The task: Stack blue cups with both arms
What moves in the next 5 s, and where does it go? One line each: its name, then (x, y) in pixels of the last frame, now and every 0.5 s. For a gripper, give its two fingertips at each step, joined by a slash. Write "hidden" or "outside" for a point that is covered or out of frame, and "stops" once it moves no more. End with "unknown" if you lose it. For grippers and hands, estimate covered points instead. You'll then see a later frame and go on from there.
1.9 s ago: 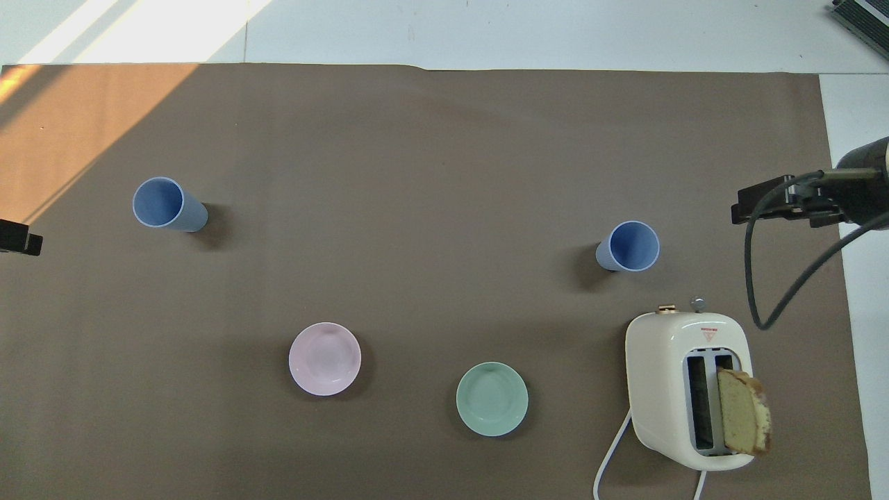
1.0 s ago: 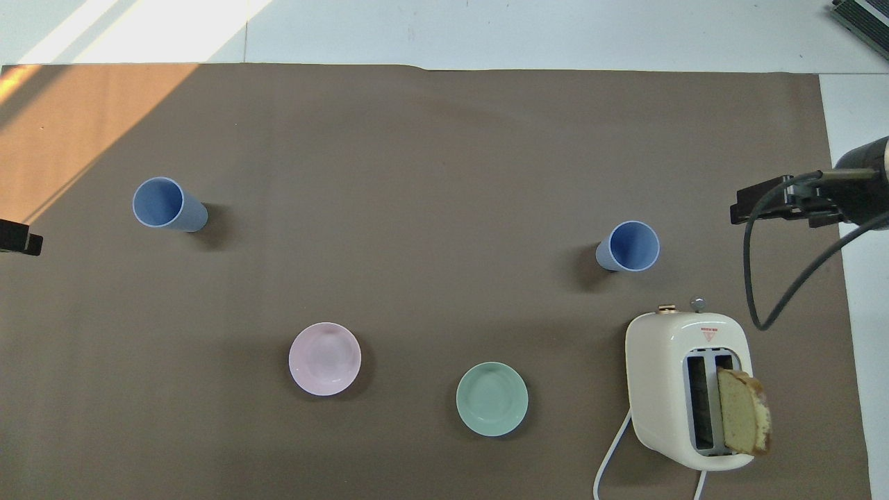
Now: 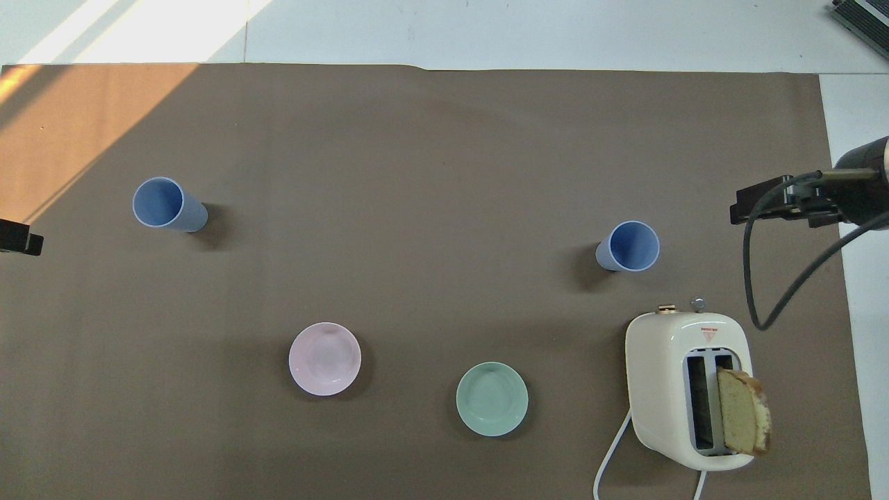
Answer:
robot's left gripper: (30, 244)/outside (30, 244)/outside (30, 244)/outside (31, 233)/outside (68, 206)/outside (105, 198)/(41, 192) (135, 200)/(77, 195) (147, 203)/(97, 199) (162, 210)/(128, 207) (152, 210)/(150, 210) (153, 193)/(151, 193)

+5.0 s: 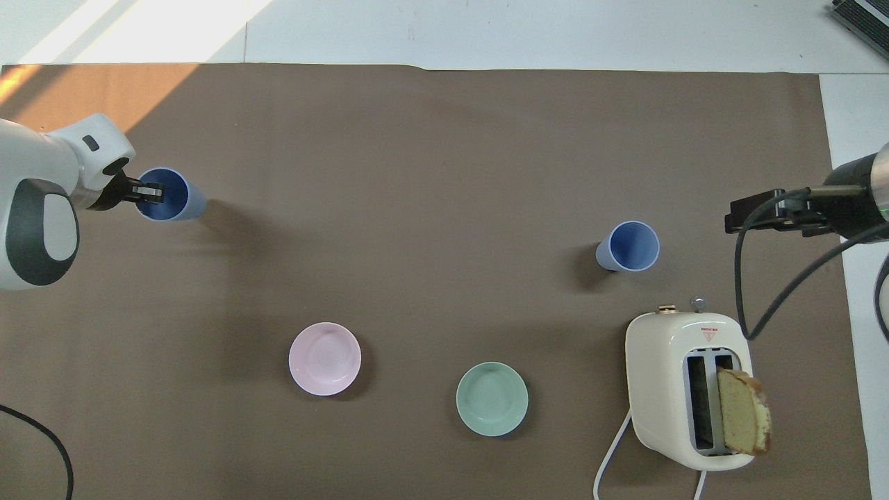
blue cup: (169, 194) (243, 197) (346, 230) (407, 264) (420, 277) stops
blue cup: (628, 247) (628, 247) (628, 247) (628, 247) (628, 247) (628, 247) (625, 245) (626, 236) (620, 207) (512, 222) (426, 237)
robot's left gripper: (153, 194)/(150, 194) (226, 196)/(223, 196) (328, 223)/(326, 223) (396, 265)/(394, 265) (414, 275)/(389, 276) (368, 246)/(315, 253) (247, 224)/(188, 225) (102, 202)/(32, 194) (53, 217)/outside (51, 227)/outside (52, 227)/outside
robot's right gripper: (803, 227)/(731, 224) (804, 229)/(731, 226) (802, 232)/(729, 229) (786, 237)/(717, 234) (738, 245)/(678, 242) (697, 243)/(645, 239) (659, 246)/(625, 244) (641, 242)/(639, 242) (645, 213)/(642, 213) (535, 221)/(533, 221) (462, 243)/(460, 243)

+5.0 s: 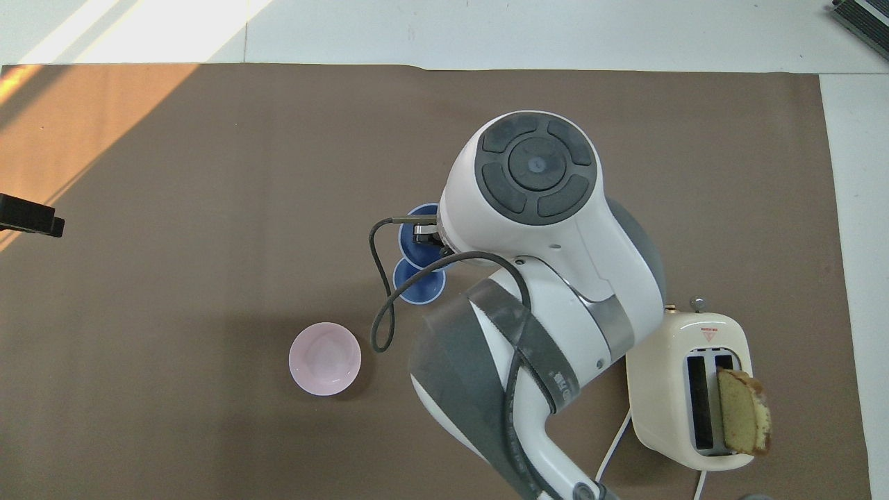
blue cup: (428, 236) (410, 242) (409, 254) (410, 267) (418, 276) stops
robot's right gripper: (464, 243)/(461, 243) (441, 246)/(439, 246) (437, 262)/(435, 262) (439, 265)/(437, 265) (443, 264)/(431, 264) (486, 262)/(457, 259) (648, 215)/(575, 212) (817, 221)/(731, 221) (882, 250)/(797, 242) (858, 250)/(778, 245) (854, 248)/(774, 243)

